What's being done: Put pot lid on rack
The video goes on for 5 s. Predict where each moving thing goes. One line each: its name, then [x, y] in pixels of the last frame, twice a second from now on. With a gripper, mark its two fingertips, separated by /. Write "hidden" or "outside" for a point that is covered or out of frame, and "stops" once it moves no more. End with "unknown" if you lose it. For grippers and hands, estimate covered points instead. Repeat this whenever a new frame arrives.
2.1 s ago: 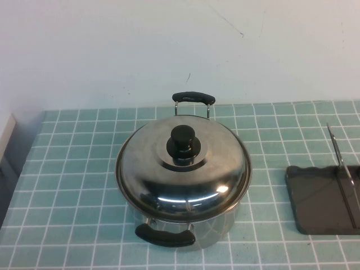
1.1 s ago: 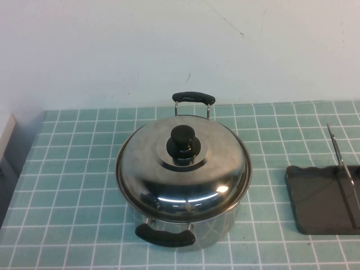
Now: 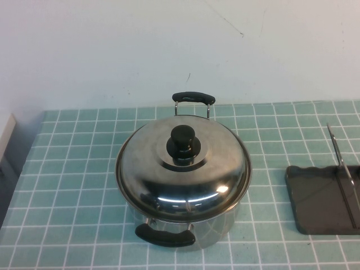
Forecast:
steel pot lid with black knob: [183, 168] [183, 168] [183, 168] [183, 168] [184, 165] [185, 163] [186, 161] [229, 144] [258, 152] stops
left gripper: outside outside outside [16, 139]/[33, 144] [69, 131]/[88, 137] [122, 123]/[144, 130] [175, 115]/[199, 124] [200, 89]/[224, 96] [224, 91]/[246, 99] [225, 93]/[248, 102] [224, 93]/[248, 103]

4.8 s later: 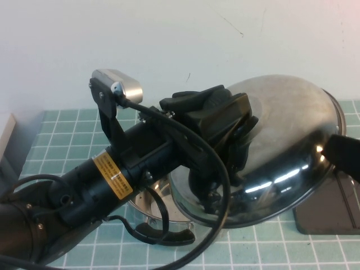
steel pot lid with black knob: [256, 151] [261, 150] [269, 144] [319, 151] [351, 98] [355, 120] [353, 135] [353, 137] [353, 140] [350, 148] [356, 157]
left gripper: [224, 92]/[247, 102] [225, 94]/[248, 104] [223, 97]/[247, 104] [244, 116]/[271, 129] [200, 114]/[209, 119] [167, 108]/[172, 112] [161, 115]/[166, 119] [153, 117]/[158, 121] [148, 117]/[153, 121] stops
right gripper: [326, 145]/[352, 146] [317, 122]/[343, 125] [307, 106]/[326, 110] [293, 127]/[306, 125] outside [332, 102]/[343, 101] [324, 109]/[334, 111] [322, 112]/[332, 114] [320, 114]/[330, 116] [322, 113]/[339, 115] [348, 94]/[359, 96]

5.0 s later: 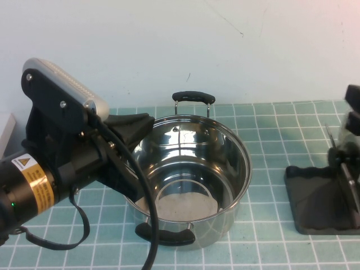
left gripper: [147, 116]/[152, 121] [111, 123]/[117, 127] [2, 157]/[8, 161] outside outside outside outside outside outside outside outside

